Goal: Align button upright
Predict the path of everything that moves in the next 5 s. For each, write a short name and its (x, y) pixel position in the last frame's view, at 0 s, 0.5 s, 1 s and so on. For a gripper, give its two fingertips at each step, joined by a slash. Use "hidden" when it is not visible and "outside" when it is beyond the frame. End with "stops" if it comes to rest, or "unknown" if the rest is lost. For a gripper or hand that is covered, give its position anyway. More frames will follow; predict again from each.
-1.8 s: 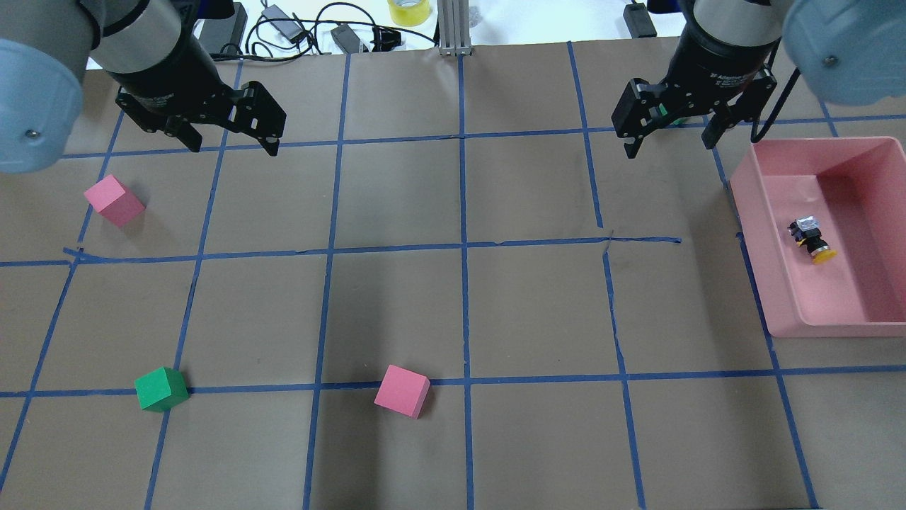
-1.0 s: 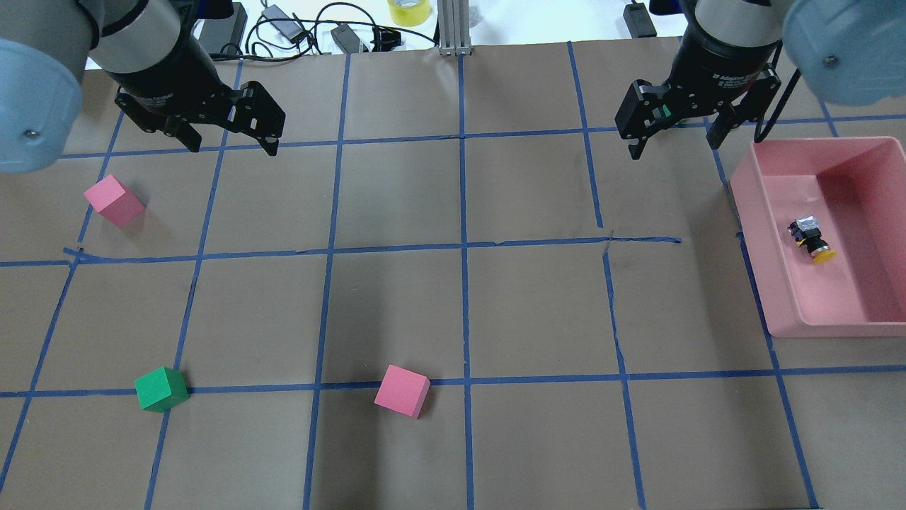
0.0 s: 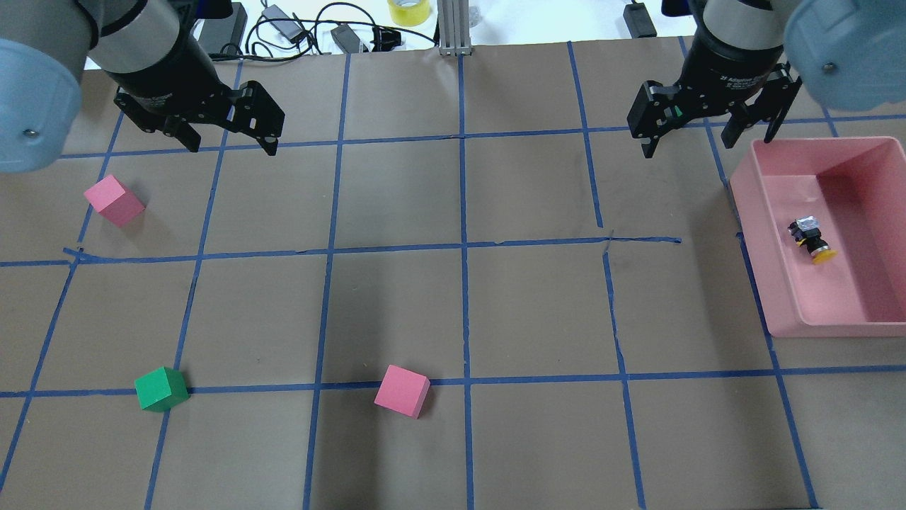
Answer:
black push button with yellow cap: (811, 239) (811, 239) (811, 239) (811, 239) (811, 239) (811, 239) (811, 239) (815, 238) (837, 218) (847, 175) (780, 142)
robot's right gripper: (664, 144)/(737, 138) (755, 146)/(829, 151) (799, 169)/(868, 173) (807, 203)/(870, 206) (804, 222)/(863, 225) (795, 234)/(852, 236) (793, 240)/(843, 241) (806, 240)/(829, 241) (826, 222)/(850, 222) (859, 178)/(885, 177) (773, 136)/(798, 133)

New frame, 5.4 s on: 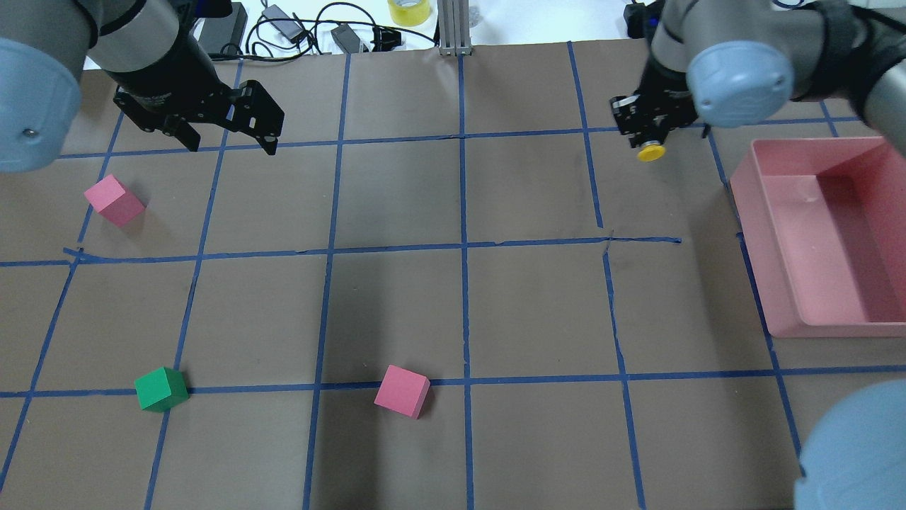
black push button with yellow cap: (648, 136) (525, 167) (488, 183) (460, 198) (451, 203) stops
robot's left gripper: (201, 145)/(272, 148) (198, 146)/(269, 147) (197, 146)/(268, 147) (197, 147)/(268, 148) (198, 147)/(268, 148) (198, 147)/(269, 148) (201, 158)/(272, 158) (226, 176)/(299, 164) (299, 192)/(364, 176) (351, 206)/(409, 190) (379, 218)/(434, 205)
robot's right gripper: (636, 141)/(659, 138) (511, 171)/(531, 169) (464, 190)/(483, 188) (446, 202)/(465, 200) (442, 207)/(461, 205) (433, 191)/(482, 184) (499, 159)/(555, 151) (583, 139)/(647, 126) (598, 136)/(664, 120) (611, 148)/(679, 131) (623, 168)/(694, 152)

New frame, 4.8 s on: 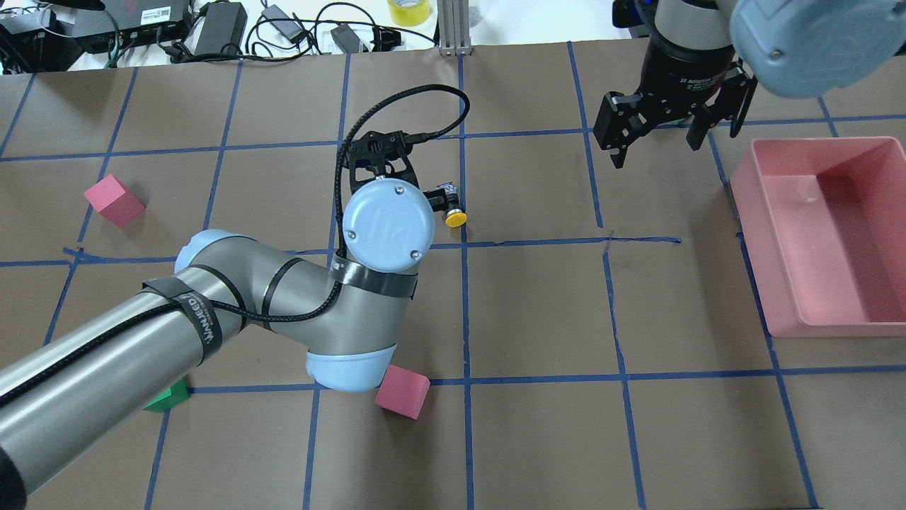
robot's left gripper: (366, 213)/(422, 198) (398, 225)/(451, 214) (417, 223)/(468, 219) (423, 222)/(473, 220) (425, 225)/(473, 217) (428, 228)/(473, 216) (433, 221)/(475, 209) (431, 216)/(471, 205) (432, 215)/(469, 204) stops
robot's right gripper: (619, 162)/(689, 146) (626, 172)/(699, 158) (636, 164)/(711, 150) (641, 162)/(716, 147) (643, 162)/(717, 146) stops

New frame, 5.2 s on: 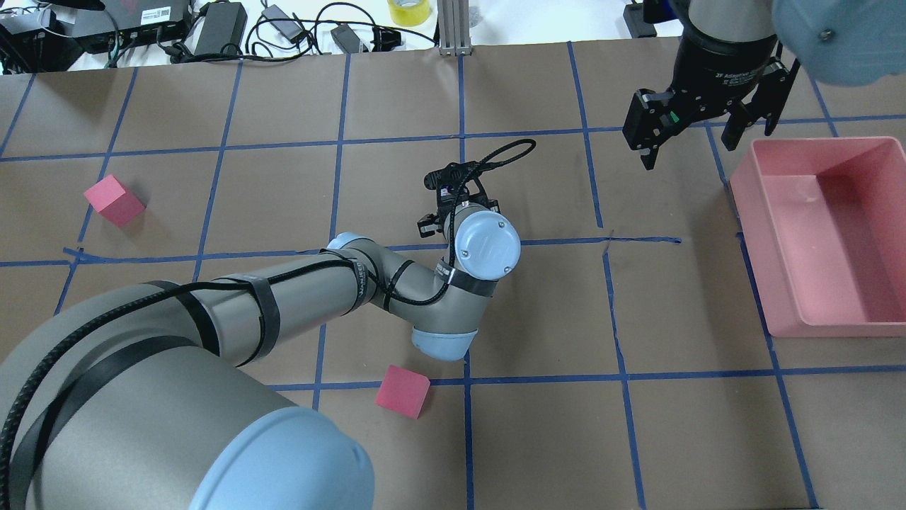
robot's left gripper: (440, 211)/(461, 204) (444, 204)/(460, 199) (442, 198)/(458, 194) (435, 191)/(452, 186) (423, 208)/(464, 193) (425, 227)/(467, 212) (432, 226)/(470, 216) (439, 220)/(466, 213) (443, 216)/(464, 210) (448, 191)/(469, 185) (447, 189)/(467, 177)

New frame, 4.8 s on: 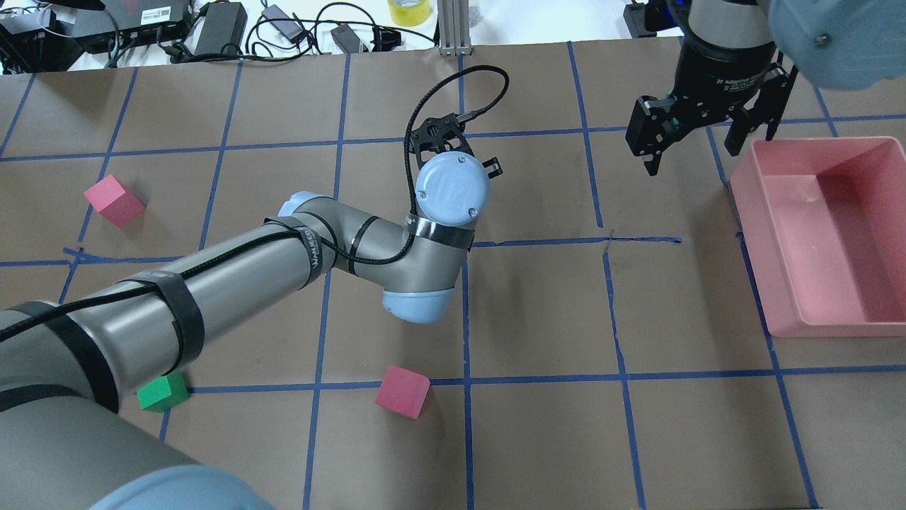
black push button with yellow cap: hidden (459, 190) (475, 204) (472, 216) (469, 228) stops
robot's left gripper: (448, 184)/(469, 175) (453, 201)/(468, 183) (478, 214)/(482, 192) (477, 222)/(478, 200) (475, 234)/(476, 213) (472, 237)/(474, 216) (464, 240)/(468, 199) (431, 204)/(445, 153) (376, 184)/(417, 146) (293, 153)/(353, 132) (229, 147)/(302, 142)
robot's right gripper: (653, 169)/(728, 151) (656, 169)/(731, 151) (659, 168)/(734, 151) (659, 167)/(734, 150) (638, 141)/(712, 127) (623, 133)/(696, 124) (624, 138)/(698, 130) (627, 141)/(701, 133) stops

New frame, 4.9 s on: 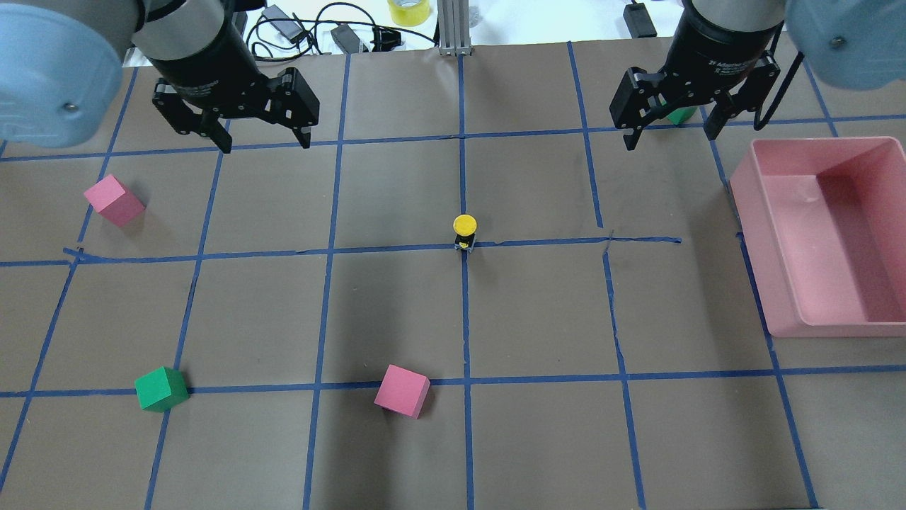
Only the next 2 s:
robot's left gripper: (235, 147)/(307, 142) (201, 168)/(280, 166) (202, 161)/(281, 159) (216, 137)/(290, 132) (218, 154)/(291, 146)

